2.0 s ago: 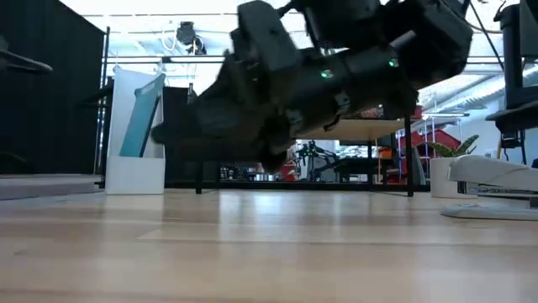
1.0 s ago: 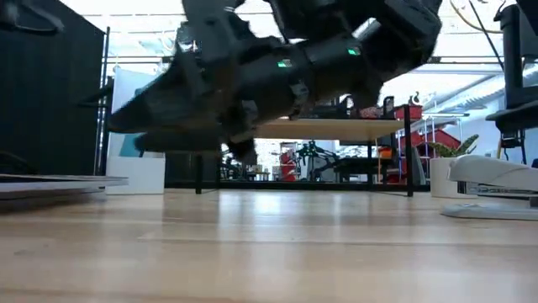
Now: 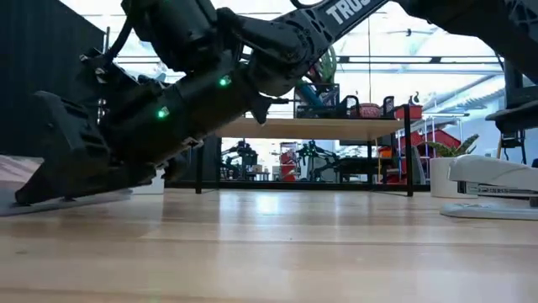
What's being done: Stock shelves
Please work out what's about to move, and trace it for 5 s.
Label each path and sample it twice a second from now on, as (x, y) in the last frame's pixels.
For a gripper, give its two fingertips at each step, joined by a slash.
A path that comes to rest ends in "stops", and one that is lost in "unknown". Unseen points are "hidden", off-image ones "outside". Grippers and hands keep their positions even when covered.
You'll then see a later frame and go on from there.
pink patterned notebook: (38, 183) (38, 186) (40, 190) (47, 188) (51, 191) (50, 194) (51, 194) (57, 187) (63, 164) (70, 142) (95, 76)
left gripper: outside outside outside outside outside outside outside outside outside (27, 108)/(24, 113) (69, 57)/(66, 61)
right gripper: (17, 200)/(64, 198) (15, 201)/(63, 198) (8, 202)/(57, 199) (2, 204)/(48, 200) (0, 205)/(42, 200) (0, 205)/(40, 200) (0, 205)/(38, 200) (7, 203)/(42, 198) (42, 189)/(73, 183) (77, 175)/(105, 169) (162, 193)/(177, 194)

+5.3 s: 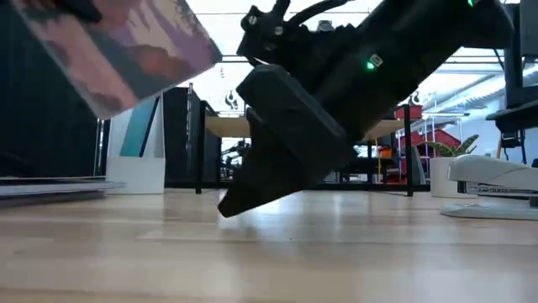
pink patterned notebook: (113, 29) (144, 18) (174, 7) (193, 0) (198, 2) (203, 12) (210, 28) (212, 35) (212, 37) (209, 33) (208, 29)
left gripper: (101, 19)/(97, 23) outside outside outside outside (198, 10)/(195, 12) (212, 34)/(209, 36) (215, 42)/(212, 44) (216, 43)/(211, 45) (217, 47)/(207, 50) (211, 55)/(197, 56)
right gripper: (220, 209)/(227, 215) (216, 146)/(229, 152) (212, 84)/(231, 90) (217, 39)/(237, 44) (229, 0)/(248, 8) outside (231, 1)/(248, 2) (231, 5)/(249, 13) (231, 10)/(247, 19) (230, 7)/(240, 13) (227, 3)/(234, 7)

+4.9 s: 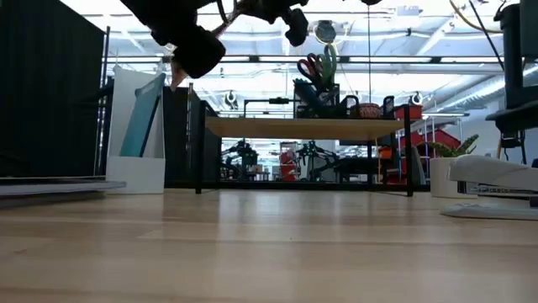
pink patterned notebook: (207, 29) (213, 25) (189, 17) (151, 25) (150, 31) (141, 55) (153, 39) (162, 33) (159, 56) (161, 97) (169, 122)
white file holder: (136, 135) (136, 135) (136, 135) (136, 135) (140, 135) (142, 135) (145, 135) (145, 134) (145, 134) (151, 132) (156, 132)
teal notebook: (140, 128) (140, 128) (140, 128) (128, 128) (139, 129) (143, 130) (146, 130) (146, 130) (149, 130) (166, 131) hidden
left gripper: (219, 51)/(203, 55) (182, 71)/(171, 62) outside outside outside outside outside outside outside outside outside
right gripper: (229, 4)/(235, 8) (222, 0)/(227, 0) outside (170, 0)/(175, 0) (167, 0)/(172, 0) (168, 19)/(173, 20) (178, 2)/(183, 3) (180, 0)/(185, 1) (177, 20)/(182, 21) (172, 59)/(177, 61) (175, 88)/(180, 89)

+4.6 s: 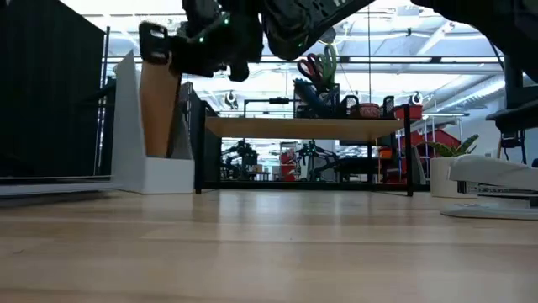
pink patterned notebook: (161, 106) (171, 126) (177, 133) (173, 133) (167, 133) (167, 133) (167, 133) (165, 133) (163, 133) hidden hidden
right gripper: (171, 67)/(176, 69) (176, 93)/(181, 93) (182, 98)/(189, 98) (171, 103)/(193, 102) (150, 125)/(182, 122) (151, 140)/(181, 138) (151, 155)/(180, 153) (138, 150)/(179, 156) (128, 139)/(172, 139) (115, 189)/(141, 187) (106, 208)/(140, 208)

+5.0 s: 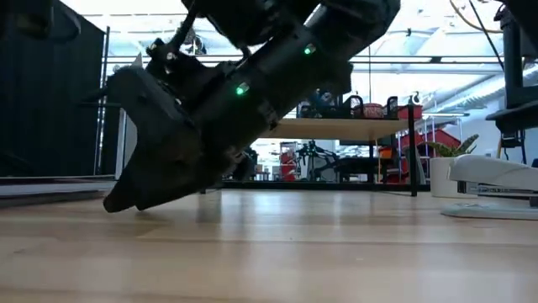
Acadia notebook: (29, 183) (36, 188) (44, 192) (54, 193) (54, 193) (59, 193) (68, 195) (75, 196) (81, 184) (91, 164) (147, 109)
left gripper: outside outside (16, 180)/(0, 182) (21, 147)/(0, 151) outside outside outside outside outside (62, 147)/(55, 154) (118, 101)/(112, 107)
right gripper: (106, 208)/(140, 208) (95, 205)/(137, 206) (91, 189)/(136, 193) (111, 140)/(141, 150) (110, 162)/(136, 169) (85, 168)/(106, 173) (78, 190)/(111, 191) (71, 205)/(111, 203) (66, 205)/(108, 203) (65, 203)/(106, 201) (151, 104)/(180, 108)

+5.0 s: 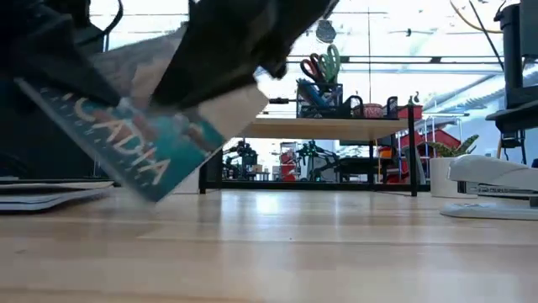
Acadia notebook: (147, 109) (191, 83) (235, 57) (235, 57) (235, 56) (234, 56) (231, 56) (227, 36) (222, 20) (207, 10) (192, 35)
left gripper: (118, 101)/(112, 107) (171, 79)/(165, 84) (224, 57)/(219, 61) (224, 63)/(219, 66) (225, 69)/(220, 72) (227, 69)/(222, 72) (230, 66)/(225, 69) (200, 51)/(194, 56) (163, 17)/(157, 25) outside outside
right gripper: (151, 104)/(180, 108) outside outside outside (248, 0)/(269, 0) (246, 0)/(264, 0) (244, 0)/(256, 0) outside outside outside (205, 0)/(210, 0)

